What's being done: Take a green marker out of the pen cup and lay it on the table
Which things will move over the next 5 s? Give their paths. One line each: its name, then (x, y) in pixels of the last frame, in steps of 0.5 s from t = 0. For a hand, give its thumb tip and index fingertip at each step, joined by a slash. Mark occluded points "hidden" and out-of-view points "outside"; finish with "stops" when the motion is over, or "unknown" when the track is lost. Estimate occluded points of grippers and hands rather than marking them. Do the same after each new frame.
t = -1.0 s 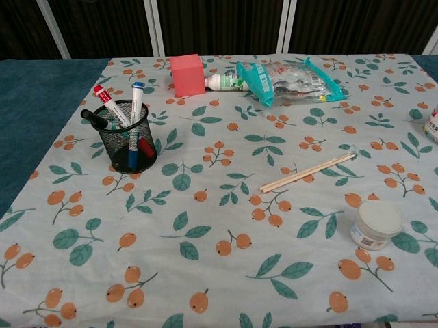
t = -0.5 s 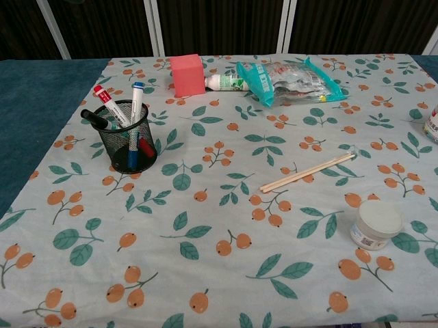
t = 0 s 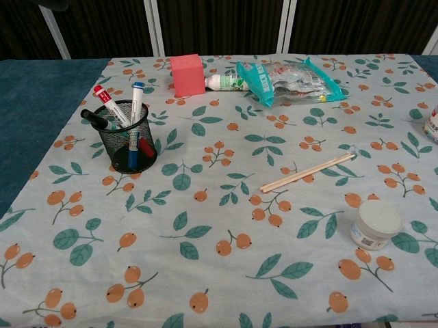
left robot hand: (3, 7)/(64, 8) (0, 44)/(37, 18) outside (0, 106)/(39, 56) (24, 111)/(59, 64) (54, 119)/(78, 82) (74, 127)/(89, 102) (86, 127)/(94, 109) (91, 128)/(95, 113) (94, 126)/(94, 114) (98, 121)/(91, 114)

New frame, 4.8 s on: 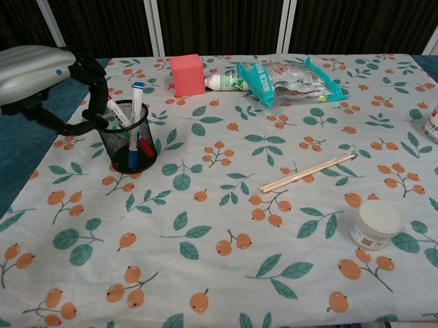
green marker with black cap: (111, 129) (108, 126) (109, 116) (103, 63) (57, 59) (30, 63) (75, 93) (83, 111) (70, 152) (73, 157) (73, 157)
red and white marker: (124, 121) (125, 120) (129, 118) (141, 118) (128, 119) (118, 120) stops
left robot hand: (96, 124)/(94, 115) (99, 118)/(87, 112) (101, 107)/(87, 103) (85, 42)/(71, 37) (38, 39)/(32, 34) (9, 45)/(2, 39) (60, 79)/(48, 75) (69, 98)/(56, 94) (60, 116)/(93, 68) outside outside

